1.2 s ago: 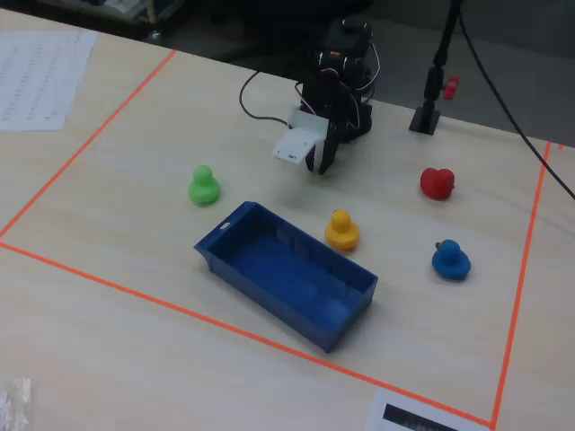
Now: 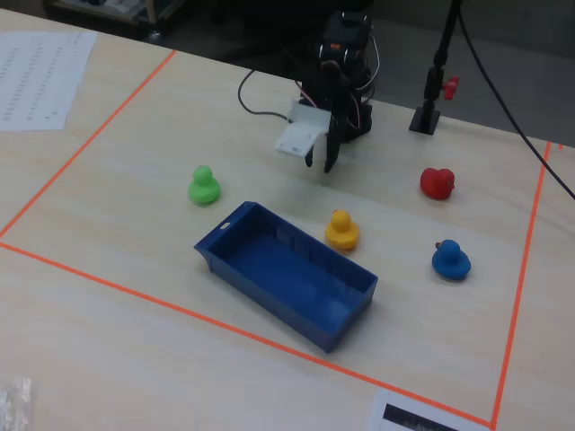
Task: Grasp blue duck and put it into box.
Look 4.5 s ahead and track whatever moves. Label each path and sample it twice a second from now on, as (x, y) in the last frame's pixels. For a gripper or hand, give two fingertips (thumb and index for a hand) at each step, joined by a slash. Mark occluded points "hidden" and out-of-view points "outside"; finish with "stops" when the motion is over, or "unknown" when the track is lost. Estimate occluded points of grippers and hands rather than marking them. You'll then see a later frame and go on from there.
blue rubber duck: (451, 260) (451, 260) (451, 260) (448, 261) (430, 256) (350, 239) (275, 274) stops
black robot gripper: (309, 166)/(326, 172) (373, 203)/(409, 204) (438, 241)/(491, 235) (436, 249)/(470, 249) (419, 248)/(439, 254) (341, 225)/(362, 238) (271, 247)/(291, 266) (286, 220)/(301, 233) (301, 193)/(312, 200) (313, 171)/(321, 174)
human hand on the left: outside outside (65, 15)/(50, 20) (134, 19)/(123, 29) (208, 27)/(199, 41) (281, 44)/(271, 55) (281, 25)/(270, 36) (288, 26)/(280, 38) (296, 27)/(289, 41) (302, 28)/(296, 43)
human hand on the right: outside outside outside outside outside outside (468, 28)/(472, 40) (473, 36)/(477, 48) (478, 43)/(482, 55) (482, 48)/(486, 61)

